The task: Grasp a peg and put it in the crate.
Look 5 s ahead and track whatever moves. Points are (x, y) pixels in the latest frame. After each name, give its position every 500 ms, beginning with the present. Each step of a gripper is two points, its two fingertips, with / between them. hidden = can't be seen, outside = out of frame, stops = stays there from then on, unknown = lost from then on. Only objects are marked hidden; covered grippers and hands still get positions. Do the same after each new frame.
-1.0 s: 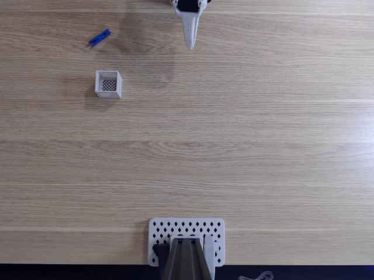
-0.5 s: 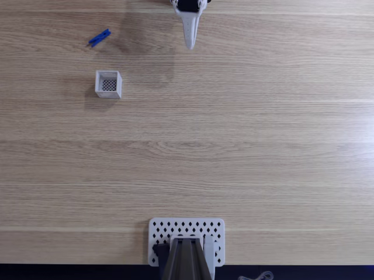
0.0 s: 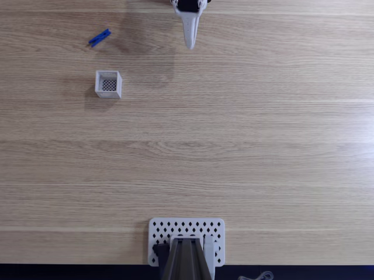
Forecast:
blue clothes peg: (99, 38) (99, 38) (99, 38) (99, 38) (99, 38) (98, 37) (98, 36) (92, 46) (85, 59) (94, 71) (102, 76)
gripper: (194, 42)/(194, 42) (182, 42)/(182, 42) (105, 46)/(105, 46) (83, 38)/(83, 38) (85, 38)/(92, 46) (94, 36)/(101, 44) (98, 35)/(100, 38) (87, 44)/(88, 46) (85, 59)/(87, 60) (101, 71)/(103, 72) (108, 75)/(110, 76)

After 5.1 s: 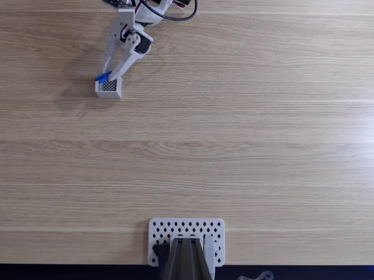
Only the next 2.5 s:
blue clothes peg: (104, 76) (105, 80) (106, 84) (106, 87) stops
gripper: (110, 76)/(112, 77) (111, 77)/(116, 81) (110, 76)/(111, 76) (119, 63)/(119, 63) (180, 54)/(180, 54) (196, 44)/(196, 44)

